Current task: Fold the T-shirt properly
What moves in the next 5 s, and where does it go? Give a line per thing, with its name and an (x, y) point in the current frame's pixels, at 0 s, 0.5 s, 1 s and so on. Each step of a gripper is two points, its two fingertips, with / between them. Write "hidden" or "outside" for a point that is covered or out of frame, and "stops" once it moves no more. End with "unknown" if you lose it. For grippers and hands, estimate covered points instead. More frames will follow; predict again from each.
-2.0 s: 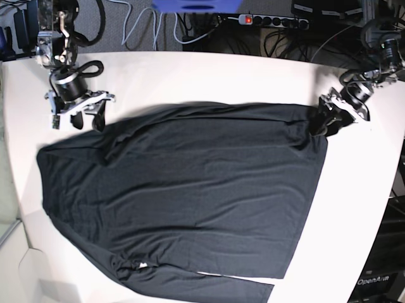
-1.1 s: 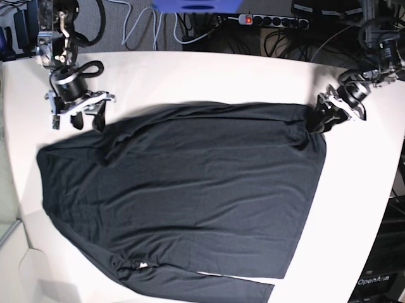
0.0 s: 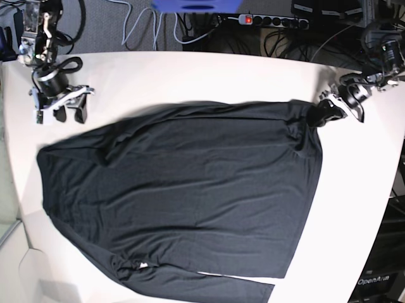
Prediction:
robot's left gripper: (311, 113)/(310, 113) (311, 113)/(310, 113) (311, 113)/(310, 113) (311, 113)/(310, 113) (311, 113)/(310, 113) (311, 113)/(310, 113) (311, 113)/(310, 113) (311, 114)/(310, 114) (311, 114)/(310, 114) (314, 119)/(313, 118) (320, 129)/(319, 129)
robot's right gripper: (87, 121)/(70, 120) (85, 129)/(68, 128) (82, 139)/(67, 133) (74, 139)/(61, 132) (79, 150)/(66, 142) (87, 158)/(74, 151) (74, 155)/(61, 147) (76, 155)/(65, 146) (74, 149)/(73, 148) (71, 147)/(70, 147) (65, 159)/(64, 158)

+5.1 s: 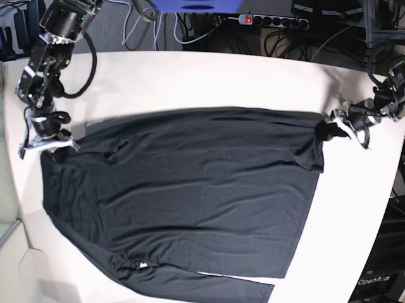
dark long-sleeved T-shirt: (185, 196) (185, 205) (183, 208) (182, 221) (184, 228) (186, 229) (184, 228) (183, 228) (181, 229) stops
robot's left gripper: (321, 131)/(320, 131) (326, 149)/(325, 149) (310, 161)/(309, 162) (320, 173)/(319, 174) (322, 211)/(321, 212) (327, 214)/(326, 215) (316, 219)/(315, 220) (323, 216)/(322, 217) (311, 234)/(311, 235) (314, 245)/(313, 246) (309, 243)/(308, 244)
robot's right gripper: (65, 162)/(64, 161) (69, 169)/(68, 169) (62, 177)/(60, 176) (56, 189)/(55, 189) (63, 198)/(61, 198) (58, 209)/(57, 209) (62, 214)/(61, 214) (71, 214)/(70, 214) stops

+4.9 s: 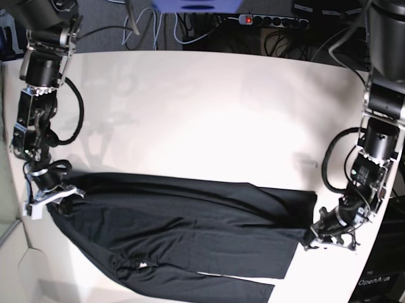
robot's left gripper: (308, 243)/(307, 244) (311, 234)/(303, 240) (315, 230)/(298, 241) (307, 230)/(307, 230) (305, 202)/(305, 203) (289, 204)/(289, 204) (303, 228)/(303, 228) (311, 204)/(311, 204) (300, 203)/(300, 203) (299, 208)/(299, 208) (302, 248)/(302, 248)
robot's right gripper: (71, 212)/(70, 211) (77, 213)/(64, 209) (71, 202)/(58, 198) (67, 200)/(64, 199) (69, 194)/(67, 193) (71, 189)/(69, 188) (72, 179)/(69, 178) (72, 179)/(69, 178) (72, 174)/(70, 174) (72, 171)/(70, 170) (74, 157)/(72, 156)

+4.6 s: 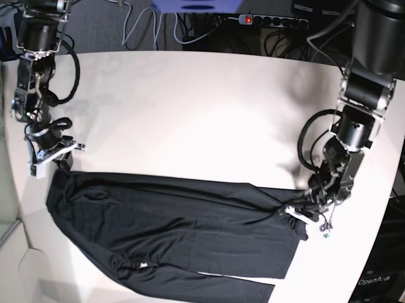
robot's left gripper: (299, 211)/(299, 211) (300, 238)/(300, 238) (300, 230)/(300, 230) (295, 211)/(295, 211) (298, 197)/(298, 197) (300, 189)/(300, 189) (299, 192)/(299, 192) (300, 197)/(300, 197) (300, 197)/(300, 197) (293, 208)/(293, 208) (304, 238)/(304, 238)
robot's right gripper: (73, 167)/(71, 167) (74, 158)/(72, 157) (74, 158)/(72, 157) (74, 158)/(72, 157) (76, 157)/(74, 157) (77, 157)/(74, 157) (77, 157)/(74, 157) (77, 157)/(74, 157) (76, 156)/(74, 156) (76, 154)/(74, 154) (76, 152)/(74, 151)

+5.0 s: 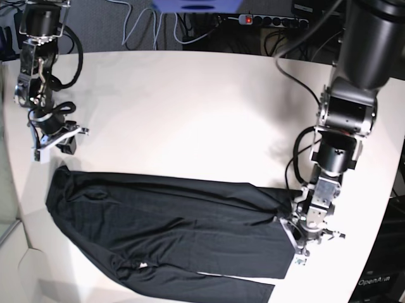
dark long-sleeved T-shirt: (180, 229) (180, 229) (180, 229) (180, 229) (181, 212) (182, 195) (184, 179) (182, 157) (184, 145) stops
robot's left gripper: (304, 238)/(304, 238) (300, 231)/(300, 231) (295, 217)/(295, 217) (293, 211)/(293, 211) (289, 198)/(289, 198) (296, 162)/(296, 162) (315, 134)/(314, 134) (318, 112)/(318, 112) (331, 99)/(331, 99) (337, 128)/(337, 128) (326, 110)/(326, 110)
robot's right gripper: (76, 152)/(74, 151) (76, 152)/(74, 151) (87, 199)/(84, 199) (95, 194)/(93, 194) (94, 177)/(91, 177) (98, 152)/(95, 152) (79, 123)/(78, 123) (84, 93)/(82, 93) (82, 89)/(80, 90) (96, 78)/(94, 78) (75, 83)/(73, 84)

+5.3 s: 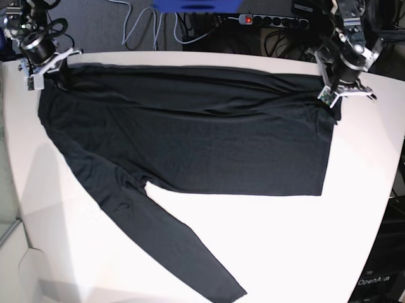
robot's left gripper: (329, 95)/(329, 95) (358, 113)/(358, 113) (350, 143)/(349, 143) (338, 192)/(338, 192) (328, 203)/(324, 202) (310, 194)/(293, 191) (321, 192)/(305, 190) (330, 192)/(313, 189) (336, 191)/(319, 189) (335, 192)/(318, 189) (336, 196)/(314, 193)
robot's right gripper: (70, 86)/(68, 86) (71, 90)/(69, 91) (59, 119)/(55, 120) (58, 170)/(50, 172) (81, 163)/(67, 167) (83, 172)/(69, 177) (84, 173)/(70, 177) (87, 170)/(83, 172) (79, 166)/(78, 167) (81, 170)/(80, 171) (81, 171)/(80, 172)

